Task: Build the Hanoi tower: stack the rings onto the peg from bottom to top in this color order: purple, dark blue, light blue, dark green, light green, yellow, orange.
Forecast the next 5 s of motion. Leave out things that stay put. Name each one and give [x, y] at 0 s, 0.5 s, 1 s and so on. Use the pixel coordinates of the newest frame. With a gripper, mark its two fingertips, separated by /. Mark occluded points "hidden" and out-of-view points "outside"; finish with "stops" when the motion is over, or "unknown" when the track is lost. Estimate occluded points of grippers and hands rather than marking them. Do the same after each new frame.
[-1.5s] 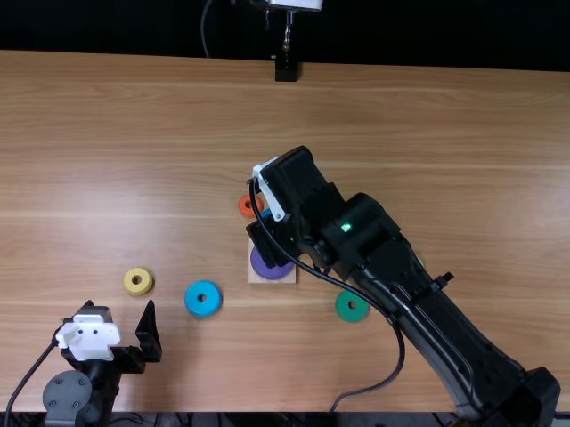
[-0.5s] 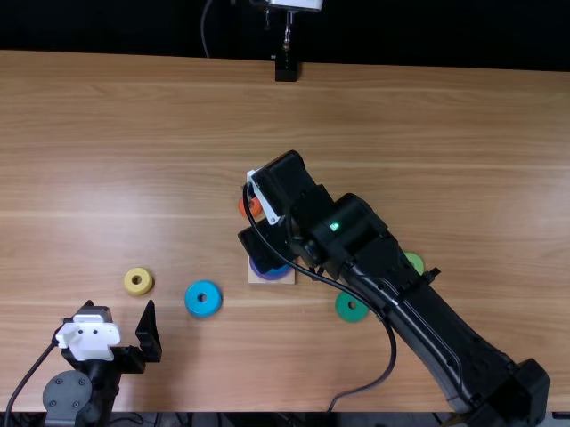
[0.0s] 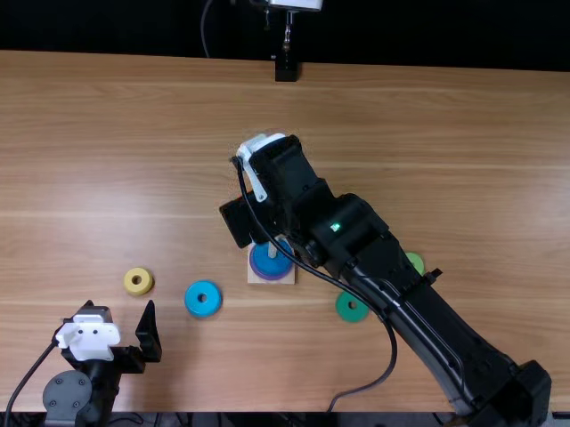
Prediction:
robot's left gripper: [94, 307]/[151, 306] [94, 307]/[151, 306] [94, 307]/[151, 306] [94, 307]/[151, 306] [94, 307]/[151, 306] [94, 307]/[151, 306] [94, 307]/[151, 306] [94, 307]/[151, 306] [94, 307]/[151, 306] [95, 307]/[151, 306] [81, 289]/[144, 294]
robot's right gripper: [221, 212]/[270, 179] [286, 148]/[349, 122] [394, 176]/[460, 165] [419, 249]/[481, 244] [411, 282]/[469, 279] [412, 289]/[470, 288] stops

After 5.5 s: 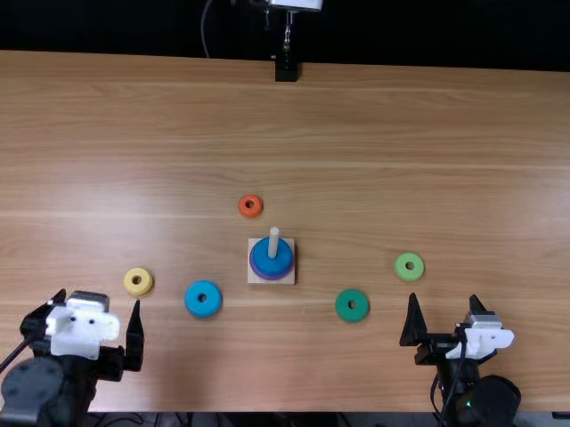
light blue ring: [203, 298] [203, 298] [203, 298] [203, 298] [203, 298] hidden hidden hidden hidden hidden [194, 309]
robot's left gripper: [67, 296]/[136, 305] [129, 274]/[187, 298] [157, 279]/[209, 300] [163, 287]/[213, 309] [167, 293]/[215, 316] [175, 290]/[221, 314] [181, 280]/[227, 304] [181, 281]/[227, 305] [180, 284]/[226, 308] [187, 290]/[217, 306] [176, 305]/[208, 321]

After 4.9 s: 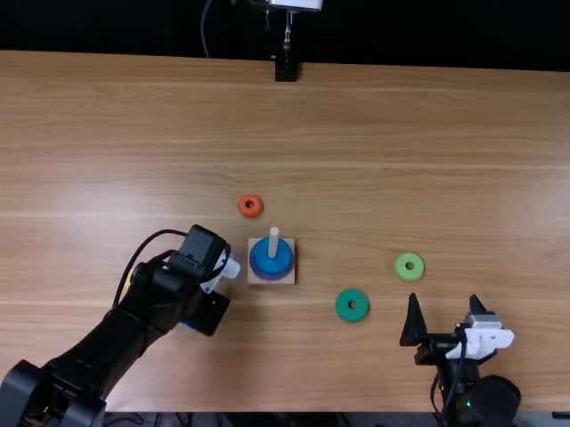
light blue ring: [194, 311] [191, 293] [194, 270] [224, 238] [256, 229] [266, 228] [270, 231] [273, 231] [274, 230] [274, 235] [274, 245]
robot's left gripper: [179, 301]/[211, 318] [174, 282]/[209, 300] [171, 259]/[212, 276] [205, 228]/[246, 244] [237, 219]/[277, 234] [246, 220]/[286, 235] [247, 221]/[287, 235] [256, 221]/[296, 236] [256, 221]/[296, 235] [257, 223]/[296, 238] [253, 222]/[300, 240]

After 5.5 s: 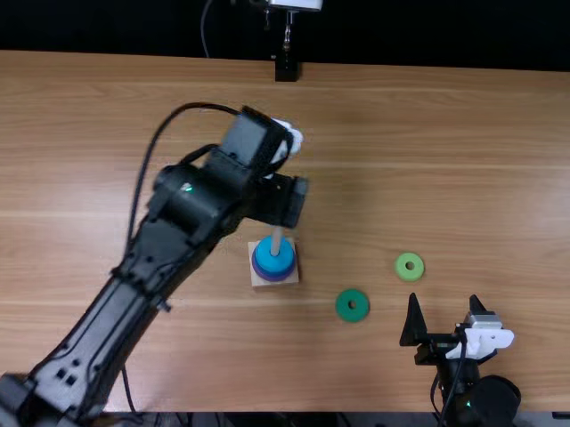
robot's left gripper: [238, 183]/[294, 199] [147, 181]/[212, 186] [68, 264]/[132, 254] [78, 291]/[137, 284] [99, 297]/[154, 296] [92, 298]/[151, 301] [92, 301]/[152, 307] stops
robot's right gripper: [411, 292]/[469, 291] [411, 292]/[469, 291] [411, 292]/[469, 291] [411, 292]/[469, 291] [411, 292]/[469, 291] [411, 292]/[469, 291] [411, 292]/[469, 291] [411, 292]/[469, 291] [411, 292]/[469, 291] [411, 292]/[469, 291] [437, 273]/[503, 274]

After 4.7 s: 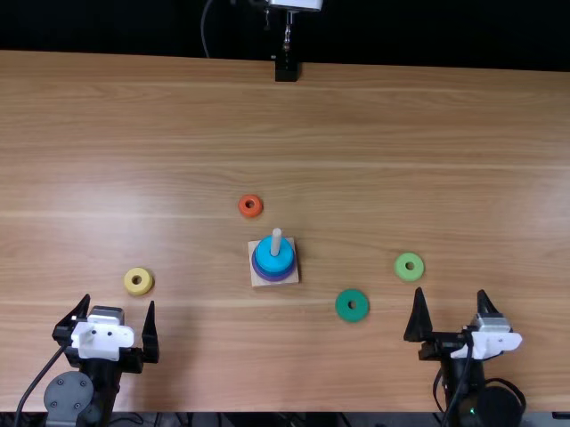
robot's right gripper: [418, 286]/[477, 285] [444, 247]/[513, 248] [377, 252]/[439, 238] [347, 276]/[401, 260] [328, 293]/[378, 272] [327, 306]/[377, 291] [327, 310]/[376, 296] [328, 315]/[376, 300] [323, 305]/[371, 290] [326, 311]/[372, 297] [331, 301]/[361, 293]

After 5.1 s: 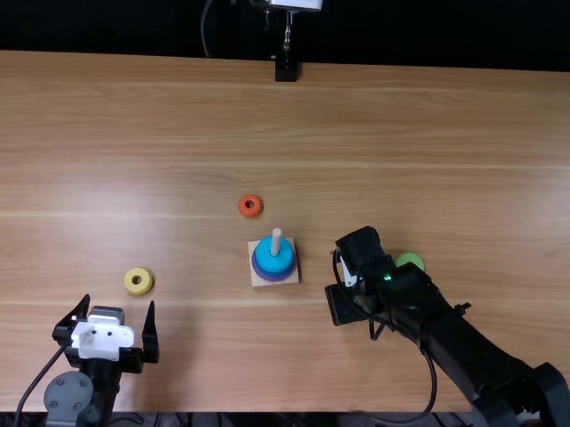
robot's right gripper: [331, 302]/[361, 293] [325, 299]/[356, 288] [314, 285]/[347, 270] [290, 251]/[324, 236] [264, 237]/[298, 219] [253, 229]/[287, 212] [246, 235]/[280, 217] stops

